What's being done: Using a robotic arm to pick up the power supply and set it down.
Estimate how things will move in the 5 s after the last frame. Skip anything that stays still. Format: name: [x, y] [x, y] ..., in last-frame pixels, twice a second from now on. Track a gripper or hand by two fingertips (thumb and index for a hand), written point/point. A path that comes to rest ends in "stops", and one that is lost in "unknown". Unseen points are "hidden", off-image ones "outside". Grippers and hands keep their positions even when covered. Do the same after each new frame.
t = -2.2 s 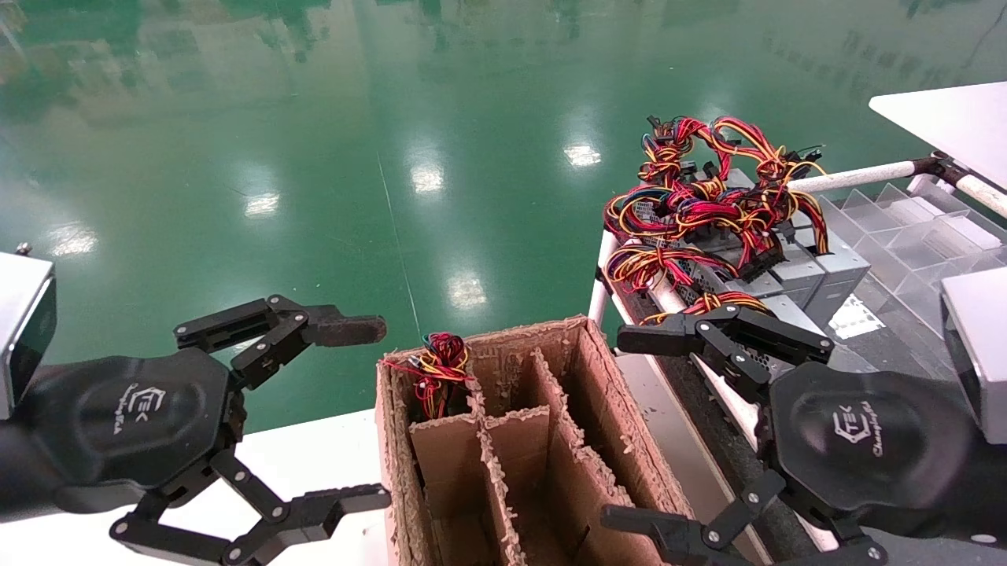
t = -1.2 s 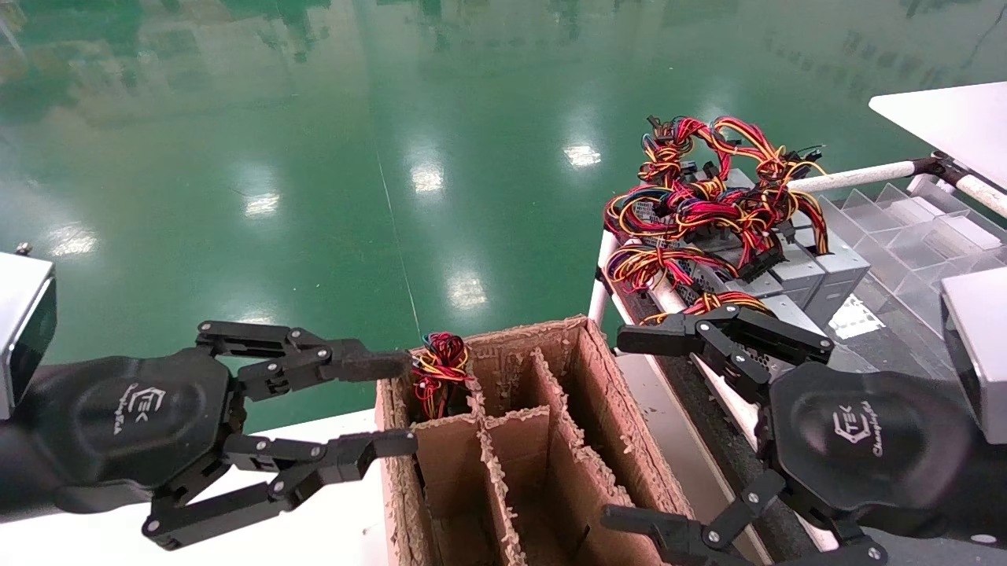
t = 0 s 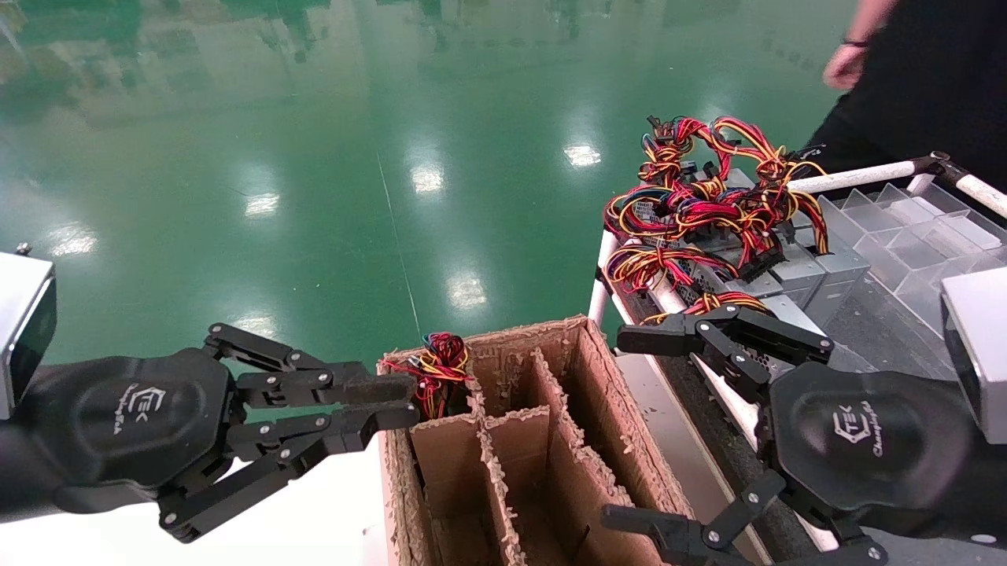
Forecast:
grey power supply with coloured cables: [444, 396] [444, 396] [444, 396] [444, 396] [444, 396] [444, 396] [444, 396] [444, 396] [497, 353] [627, 246] [757, 139]
hand on the left: [824, 79]/[834, 90] [741, 28]/[746, 36] [764, 9]/[768, 16] outside outside outside outside outside outside outside outside
hand on the right: outside [913, 88]/[909, 110] [908, 82]/[902, 98] [917, 70]/[913, 81] [935, 53]/[938, 61] [949, 39]/[958, 46] outside [924, 11]/[930, 19] outside outside outside
robot's left gripper: [398, 353]/[398, 339] [395, 374]/[394, 320] [379, 412]/[380, 292] [365, 432]/[369, 278] stops
robot's right gripper: [612, 520]/[617, 381] [610, 506]/[617, 376] [591, 436]/[609, 337] [524, 357]/[556, 295] [438, 342]/[473, 293] [425, 361]/[455, 317] [430, 372]/[448, 345] [431, 370]/[437, 361] [432, 315]/[435, 310] [506, 105]/[510, 100] outside

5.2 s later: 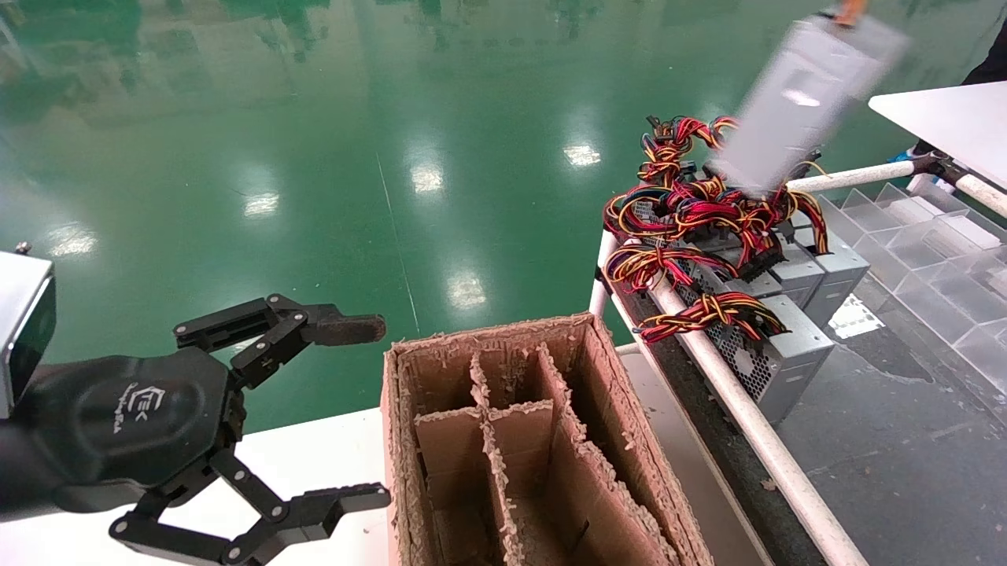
grey power supply with coloured cables: [809, 96] [843, 179] [877, 263] [836, 291] [836, 301] [851, 311] stops
robot's right gripper: outside outside [1000, 151]/[1005, 149] [885, 168]/[889, 167] [864, 173]/[871, 170] [886, 141]/[905, 132] [860, 149]/[897, 123] [793, 200]/[831, 151] [718, 285]/[745, 212] [642, 429]/[654, 318] [606, 546]/[608, 399]

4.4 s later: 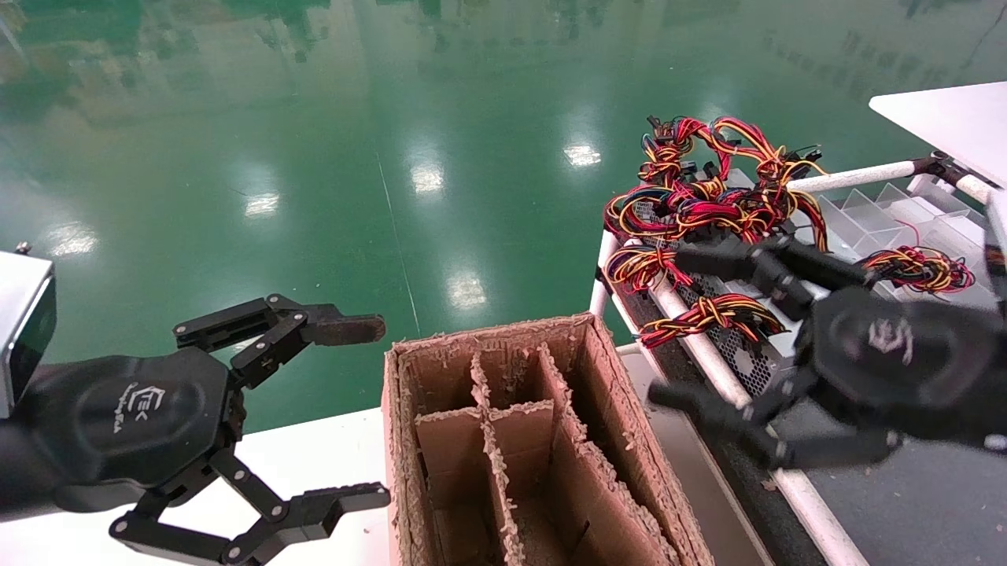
robot's right gripper: [656, 395]/[671, 293] [607, 540]/[610, 395] [609, 531]/[614, 389] [612, 522]/[616, 383] stops

